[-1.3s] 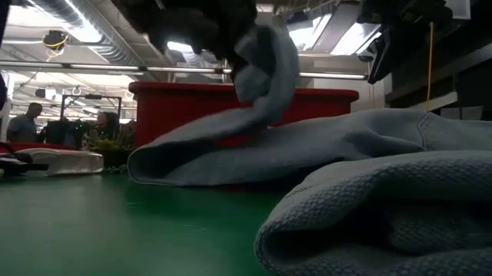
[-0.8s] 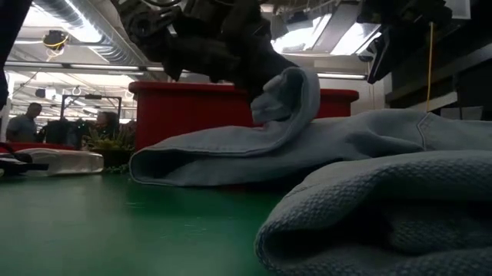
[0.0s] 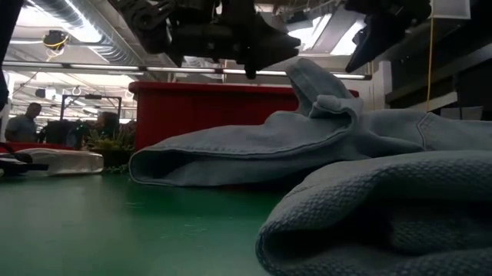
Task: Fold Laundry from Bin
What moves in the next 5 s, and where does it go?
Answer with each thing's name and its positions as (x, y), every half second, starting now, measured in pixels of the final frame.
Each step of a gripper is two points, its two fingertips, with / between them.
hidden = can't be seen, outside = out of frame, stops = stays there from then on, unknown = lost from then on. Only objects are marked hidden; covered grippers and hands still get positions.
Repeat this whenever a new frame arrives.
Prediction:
left gripper: (300, 42)/(298, 53) (292, 63)/(283, 73) (283, 85)/(269, 94) (275, 106)/(254, 114) (268, 114)/(252, 118) (258, 122)/(245, 123) (245, 129)/(232, 129) (231, 135)/(218, 135) (224, 133)/(215, 134) (217, 132)/(212, 132) (214, 132)/(210, 132)
right gripper: (345, 70)/(349, 73) (331, 65)/(338, 70) (316, 61)/(327, 67) (301, 56)/(316, 64) (308, 63)/(323, 80) (311, 69)/(325, 89) (309, 74)/(320, 86) (307, 79)/(315, 83) (308, 85)/(316, 89) (309, 91)/(316, 94) (315, 88)/(325, 90)

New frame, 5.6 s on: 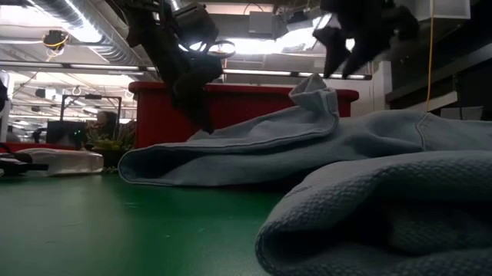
left gripper: (214, 133)/(210, 133) (214, 132)/(210, 133) (214, 132)/(211, 132) (214, 131)/(210, 132) (213, 132)/(209, 132) (213, 131)/(207, 131) (220, 121)/(212, 121) (212, 116)/(204, 114) (180, 137)/(172, 134) (152, 165)/(143, 163) (150, 174)/(140, 172)
right gripper: (325, 77)/(344, 78) (273, 48)/(283, 50) (281, 103)/(308, 104) (337, 119)/(364, 112) (339, 111)/(366, 107) (340, 108)/(366, 105) (339, 107)/(364, 105) (324, 101)/(350, 98) (305, 97)/(334, 99) (311, 127)/(342, 130) (319, 146)/(351, 150)

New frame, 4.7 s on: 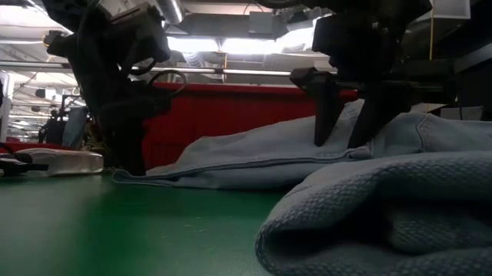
light blue jeans: (361, 179) (361, 179) (361, 179) (361, 179) (361, 179) (361, 179) (361, 179) (362, 179) (361, 179) (356, 178) (349, 177)
left gripper: (143, 176)/(134, 173) (155, 173)/(144, 172) (166, 171)/(153, 170) (173, 170)/(156, 171) (170, 160)/(154, 163) (166, 147)/(151, 153) (165, 158)/(147, 163) (163, 167)/(145, 169) (160, 167)/(145, 167) (154, 142)/(145, 142) (146, 120)/(142, 120)
right gripper: (319, 146)/(351, 150) (319, 146)/(351, 150) (319, 146)/(351, 150) (319, 146)/(351, 150) (319, 144)/(351, 148) (318, 142)/(350, 146) (314, 135)/(345, 141) (313, 127)/(344, 134) (315, 119)/(345, 125) (316, 111)/(342, 117) (317, 105)/(339, 111)

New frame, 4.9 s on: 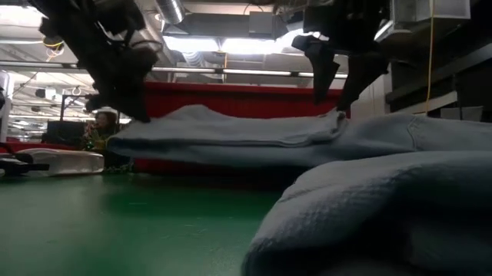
light blue jeans: (352, 176) (336, 181) (320, 185) (317, 185) (317, 183) (319, 182) (322, 182) (326, 181) (332, 180) (337, 180) (338, 182)
left gripper: (149, 121)/(145, 122) (132, 114)/(129, 115) (116, 107)/(112, 107) (133, 73)/(129, 75) (151, 25)/(148, 28) (166, 4)/(162, 6) (183, 1)/(178, 1) (247, 0)/(242, 0) (362, 3)/(357, 4) (460, 27)/(455, 32) (453, 81)/(447, 87)
right gripper: (317, 105)/(340, 111) (315, 107)/(337, 113) (313, 109)/(334, 114) (285, 102)/(301, 108) (266, 113)/(279, 116) (276, 95)/(289, 97) (295, 48)/(306, 51) (324, 24)/(335, 26) (354, 27)/(367, 28) outside outside

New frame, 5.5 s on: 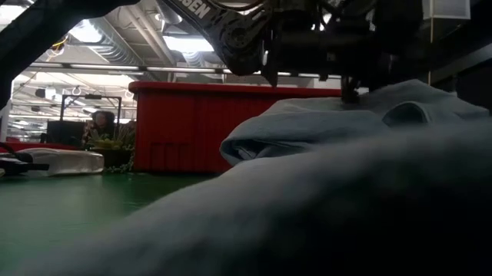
light blue jeans: (338, 182) (338, 182) (338, 182) (340, 180) (342, 179) (344, 180) (343, 182) (343, 184) (344, 185) (346, 186) (348, 186)
left gripper: (427, 67)/(411, 83) (373, 64)/(365, 75) (347, 66)/(340, 76) (341, 70)/(333, 80) (340, 73)/(331, 83) (331, 82)/(322, 92) (317, 105)/(306, 111) (308, 121)/(296, 123) (299, 127)/(289, 128) (292, 130)/(284, 130) (296, 112)/(289, 114)
right gripper: (447, 50)/(473, 54) (408, 62)/(433, 65) (427, 86)/(449, 89) (441, 84)/(455, 86) (455, 80)/(463, 82) (461, 87)/(470, 88) (447, 96)/(467, 96) (440, 107)/(465, 107) (441, 120)/(463, 120) (431, 126)/(451, 126) (418, 113)/(439, 114)

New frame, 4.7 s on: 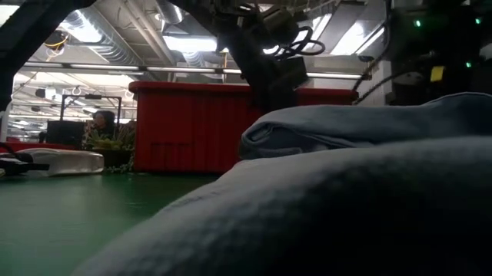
light blue jeans: (348, 186) (348, 186) (348, 186) (348, 186) (349, 186) (352, 186) (353, 186) (357, 187) (363, 187) (369, 188) (374, 188)
left gripper: (291, 129)/(283, 129) (300, 101)/(293, 105) (307, 83)/(300, 90) (303, 92)/(296, 98) (287, 121)/(281, 124) (272, 148)/(265, 152) (266, 155)/(259, 159) (266, 154)/(259, 159) (275, 150)/(269, 154) (290, 139)/(284, 144) (305, 129)/(299, 134)
right gripper: (421, 125)/(441, 125) (415, 105)/(437, 107) (410, 91)/(431, 93) (420, 99)/(449, 100) (444, 126)/(485, 125) (455, 148)/(487, 149) (459, 157)/(488, 159) (459, 157)/(489, 159) (465, 155)/(490, 157) (472, 152)/(490, 155) (480, 149)/(490, 152)

